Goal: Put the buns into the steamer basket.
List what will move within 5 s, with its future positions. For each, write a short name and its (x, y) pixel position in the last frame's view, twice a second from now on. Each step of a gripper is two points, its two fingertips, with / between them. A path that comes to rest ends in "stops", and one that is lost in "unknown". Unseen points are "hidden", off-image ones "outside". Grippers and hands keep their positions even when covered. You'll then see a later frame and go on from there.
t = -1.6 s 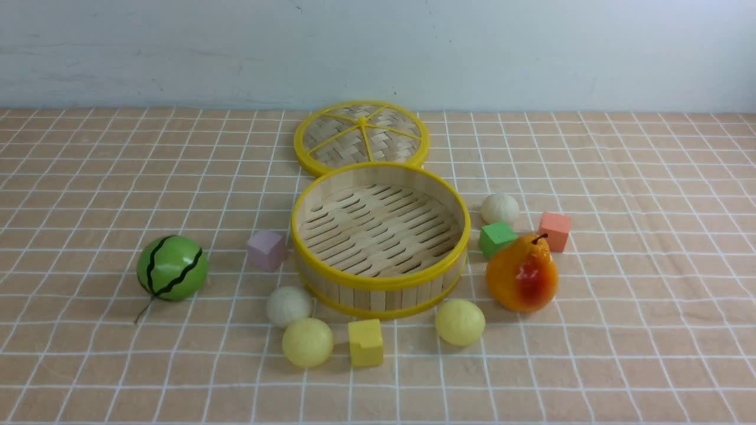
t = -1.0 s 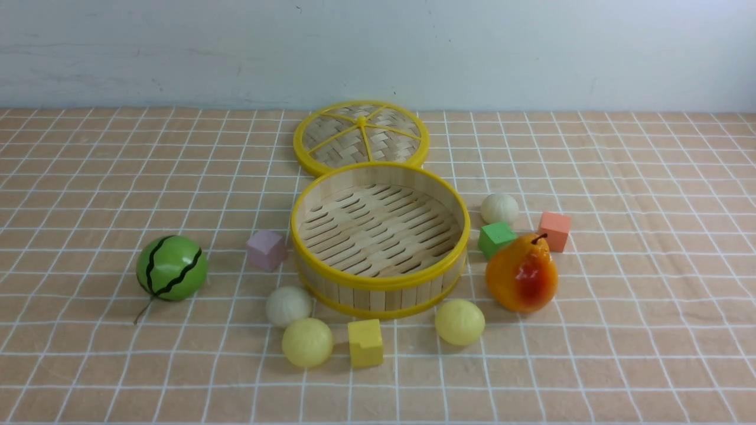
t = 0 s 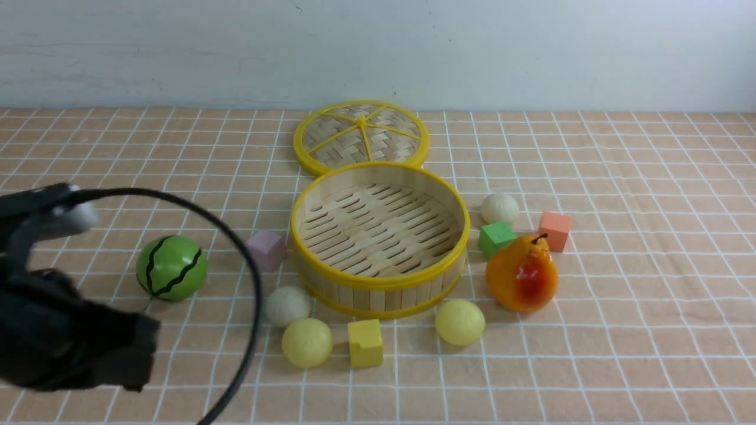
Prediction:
yellow bun: (307, 342) (307, 342) (307, 342) (307, 342) (318, 303) (350, 250) (366, 256) stops
white bun: (288, 307) (288, 307) (288, 307) (288, 307) (288, 307) (288, 307) (288, 307) (288, 307) (288, 307) (283, 306) (293, 278)
robot's left gripper: (130, 376)/(130, 376) (315, 330)/(317, 330) (310, 306)/(333, 318) (312, 322)/(329, 332) (316, 307)/(316, 307) (369, 207)/(369, 207) (351, 215)/(381, 229) (262, 291)/(283, 297) (276, 281)/(297, 290) (284, 296)/(293, 300) (291, 225)/(291, 225)

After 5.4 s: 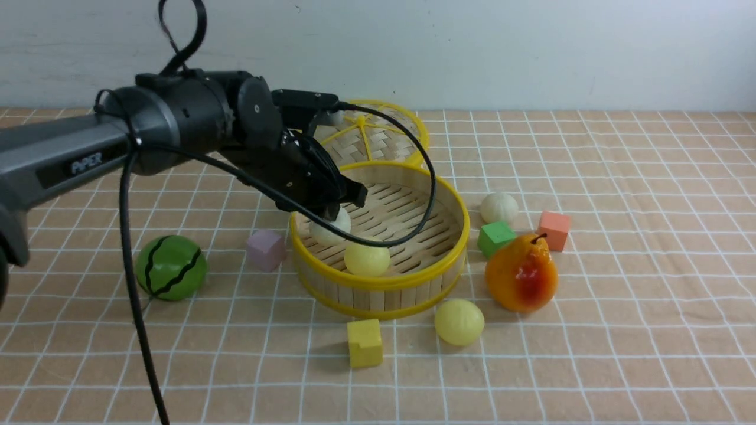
yellow bun: (459, 322) (459, 322) (459, 322) (459, 322) (459, 322) (459, 322) (459, 322) (459, 322) (460, 322) (461, 323) (436, 265)
robot's left gripper: (329, 211)/(338, 212) (296, 142)/(318, 146) (165, 282)/(165, 282) (27, 382)/(27, 382) outside outside stops
robot's right gripper: outside outside outside outside outside outside (745, 405)/outside (553, 346)/(555, 345) (445, 314)/(471, 304) (445, 313)/(461, 307) (441, 231)/(443, 230)

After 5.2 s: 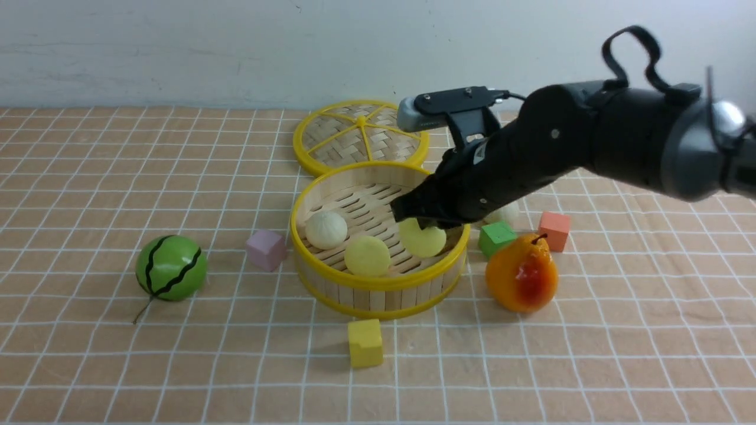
yellow bun: (423, 235) (417, 251) stops
white bun: (500, 210) hidden (500, 210) (500, 210) (501, 205) (470, 206) (420, 212) (380, 215) stops
robot's right gripper: (421, 217)/(424, 217) (400, 234)/(430, 224) (494, 198)/(521, 198) (488, 189)/(513, 187) (492, 202)/(509, 200) (490, 139)/(492, 139) (385, 193)/(393, 190) (425, 157)/(474, 142) (637, 260)/(638, 260) (737, 257)/(737, 257) outside

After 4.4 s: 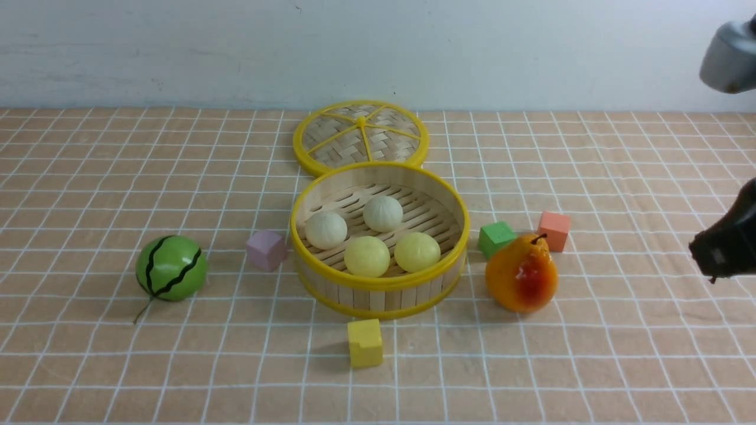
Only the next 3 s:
robot's right gripper: (700, 254)/(700, 254) outside outside stops

